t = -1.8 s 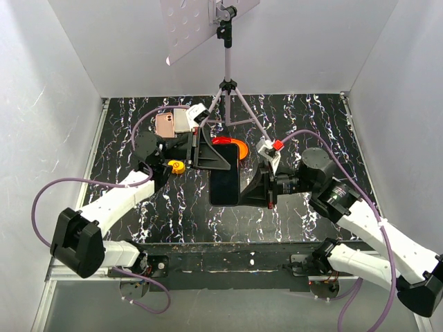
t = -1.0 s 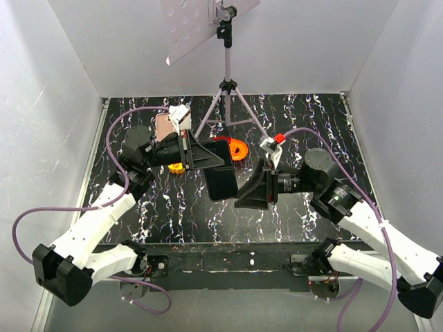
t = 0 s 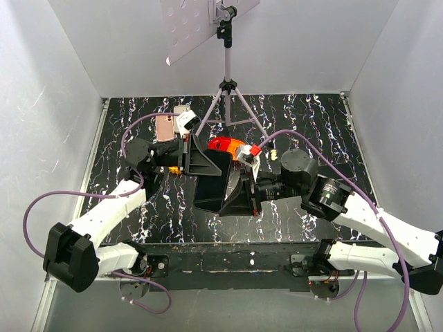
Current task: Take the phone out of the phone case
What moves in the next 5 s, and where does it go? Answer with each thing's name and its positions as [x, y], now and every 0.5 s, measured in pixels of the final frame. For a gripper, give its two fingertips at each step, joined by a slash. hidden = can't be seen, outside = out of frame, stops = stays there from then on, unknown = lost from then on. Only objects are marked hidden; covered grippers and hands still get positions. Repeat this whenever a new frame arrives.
black phone with purple edge: [213, 181] [214, 171] [213, 162] [212, 158] [211, 158] [210, 158] [209, 159] [208, 159] [208, 159] [206, 156] [206, 151]
black phone case: [213, 181] [214, 171] [213, 162] [212, 158] [211, 158] [210, 158] [209, 159] [208, 159] [208, 159] [206, 156] [206, 151]
robot's left gripper: [224, 172]/[223, 171] [226, 161]/[225, 159] [222, 149]/[221, 148] [221, 146]/[221, 145] [221, 146]/[221, 145] [220, 146]/[219, 145] [220, 147]/[219, 146] [219, 147]/[218, 146] [218, 147]/[217, 146] [217, 144]/[215, 143] [216, 140]/[215, 138]
robot's right gripper: [218, 210]/[218, 210] [217, 178]/[217, 178] [226, 199]/[232, 191] [221, 199]/[224, 193] [221, 185]/[224, 182] [218, 183]/[220, 182] [218, 185]/[219, 184] [217, 186]/[217, 184] [216, 186]/[216, 184] [213, 182]/[213, 181] [214, 177]/[214, 177]

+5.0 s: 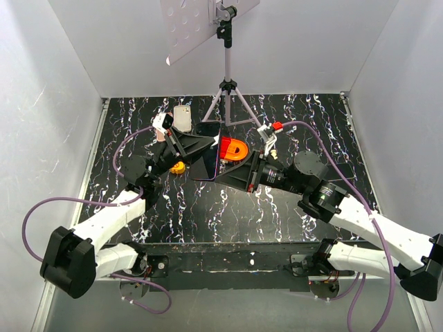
black phone with purple edge: [206, 151] [207, 152] [208, 151] [206, 147] [204, 141] [203, 132] [206, 139] [211, 152] [216, 165] stops
black phone case: [206, 151] [207, 152] [208, 151] [206, 147] [204, 141] [203, 132] [206, 139] [211, 152] [216, 165] stops
robot's left gripper: [216, 139]/[215, 138] [217, 140]/[216, 139] [218, 140]/[217, 139] [217, 137]/[215, 136] [215, 131]/[213, 129] [208, 118]/[206, 117] [218, 125]/[217, 124] [229, 131]/[228, 128] [225, 156]/[225, 155] [222, 149]/[222, 148] [224, 151]/[224, 149]
robot's right gripper: [214, 177]/[214, 177] [216, 177]/[217, 177] [218, 177]/[219, 176] [204, 175]/[204, 174] [202, 166]/[203, 165] [201, 149]/[202, 149] [210, 152]/[212, 152] [216, 155]/[218, 154] [230, 196]/[239, 188] [235, 200]/[240, 197] [228, 190]/[230, 191]

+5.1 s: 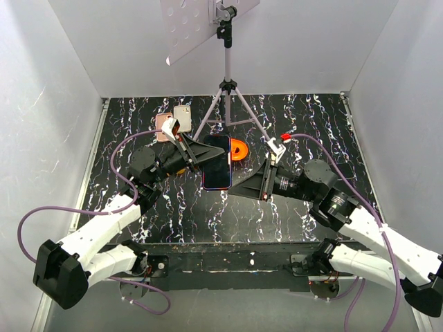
black phone with purple edge: [217, 163] [216, 163] [216, 163] [216, 162] [215, 160] [219, 156] [231, 149] [249, 144] [250, 145] stops
black phone case: [217, 163] [216, 163] [216, 163] [216, 162] [215, 160] [219, 156] [231, 149] [249, 144] [250, 145] stops
robot's left gripper: [224, 151]/[224, 149] [224, 151]/[224, 150] [224, 151]/[224, 150] [224, 152]/[224, 150] [223, 150]/[223, 149] [221, 147]/[221, 146] [219, 165]/[224, 162] [226, 170]/[234, 171] [230, 167]/[237, 168] stops
robot's right gripper: [228, 189]/[229, 190] [231, 190]/[231, 190] [225, 190]/[226, 191] [228, 190]/[228, 190] [224, 184]/[224, 186] [214, 173]/[214, 175] [234, 165]/[234, 165] [247, 161]/[247, 161] stops

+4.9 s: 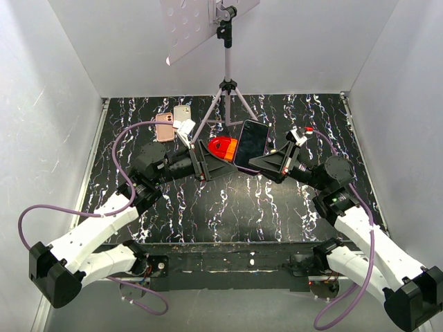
black phone with purple edge: [251, 147] [251, 147] [251, 146] [255, 140] [252, 141] [247, 146] [241, 153] [237, 162] [245, 165] [262, 169] [267, 171]
black phone case: [251, 147] [251, 147] [251, 146] [255, 141] [252, 142] [245, 148] [235, 156] [218, 161] [158, 151] [142, 142] [148, 135]
robot's left gripper: [230, 167]/[237, 167] [230, 168]/[237, 168] [231, 169]/[238, 169] [238, 163]/[244, 162] [241, 162]/[243, 162] [236, 167]/[239, 165] [231, 154]/[235, 152] [225, 153]/[226, 152] [141, 148]/[143, 147] [134, 139]/[135, 138] [139, 133]/[147, 128]
robot's right gripper: [249, 161]/[249, 162] [249, 161]/[249, 162] [249, 160]/[249, 160] [251, 156]/[251, 156] [245, 156]/[245, 156] [242, 160]/[242, 160] [237, 170]/[237, 170] [234, 178]/[234, 179] [243, 184]/[243, 184] [259, 189]/[259, 189] [259, 190]/[259, 190]

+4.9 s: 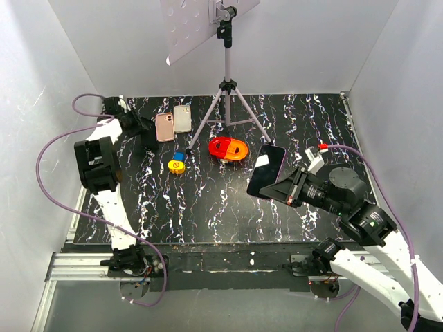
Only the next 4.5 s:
black phone with purple edge: [267, 172] [267, 169] [304, 175] [324, 162] [325, 159] stops
robot's left gripper: [142, 132]/[146, 129] [121, 138]/[137, 121] [170, 142]/[187, 130] [176, 140]/[190, 127] [172, 135]/[184, 121] [172, 135]/[184, 121] [172, 135]/[184, 121] [172, 135]/[183, 120] [178, 142]/[192, 128] [173, 141]/[193, 140]
robot's right gripper: [260, 190]/[260, 191] [260, 185]/[260, 185] [295, 181]/[295, 181] [317, 157]/[317, 157] [316, 156]/[316, 156] [314, 156]/[314, 160] [313, 156]/[313, 164] [313, 149]/[316, 162] [275, 181]/[289, 188] [304, 181]/[322, 184]

